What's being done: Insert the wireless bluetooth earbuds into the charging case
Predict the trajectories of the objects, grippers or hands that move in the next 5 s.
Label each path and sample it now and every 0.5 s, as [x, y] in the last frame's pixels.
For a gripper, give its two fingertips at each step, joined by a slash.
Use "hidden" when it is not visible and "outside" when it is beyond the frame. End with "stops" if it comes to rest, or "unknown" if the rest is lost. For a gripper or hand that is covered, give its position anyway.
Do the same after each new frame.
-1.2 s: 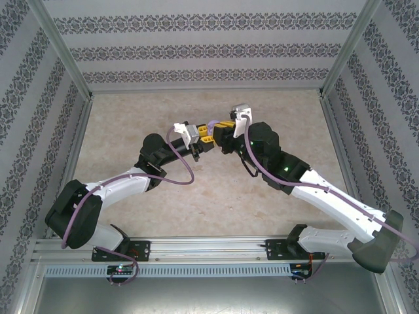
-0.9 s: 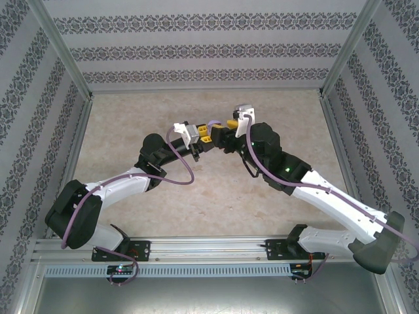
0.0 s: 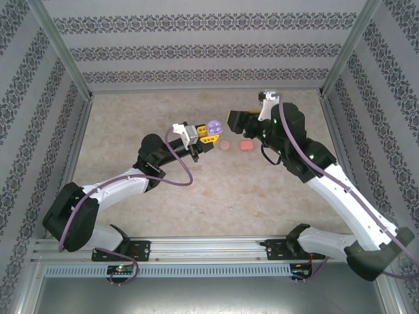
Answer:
purple round earbud charging case: [215, 128] [216, 133] [217, 136] [218, 137] [215, 135] [213, 133] [207, 132] hidden hidden [204, 149] [204, 149]
robot's left gripper: [217, 130]/[219, 135] [218, 136]/[220, 141] [219, 139]/[221, 143] [220, 140]/[222, 144] [219, 137]/[221, 142] [213, 135]/[216, 137] [204, 135]/[208, 136] [205, 147]/[208, 146] [203, 153]/[208, 151] [198, 152]/[208, 149] [163, 140]/[183, 134]
robot's right gripper: [231, 113]/[248, 114] [216, 110]/[230, 111] [215, 121]/[219, 121] [220, 131]/[223, 131] [229, 129]/[234, 130] [252, 148]/[259, 149] [258, 153]/[264, 155] [258, 151]/[264, 153] [257, 150]/[264, 153] [256, 145]/[268, 150] [260, 141]/[281, 150]

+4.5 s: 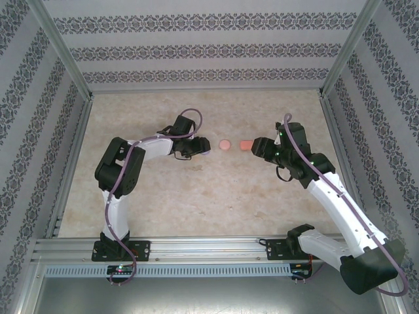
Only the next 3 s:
robot's left gripper: [198, 152]/[208, 149] [164, 141]/[184, 135] [134, 125]/[160, 128] [132, 140]/[157, 146] [126, 150]/[149, 152] [125, 145]/[147, 146] [125, 145]/[147, 147]
robot's right gripper: [256, 145]/[268, 150] [260, 142]/[281, 150] [280, 134]/[304, 142] [283, 145]/[307, 149] [277, 145]/[299, 148] [273, 141]/[296, 142] [272, 142]/[294, 142]

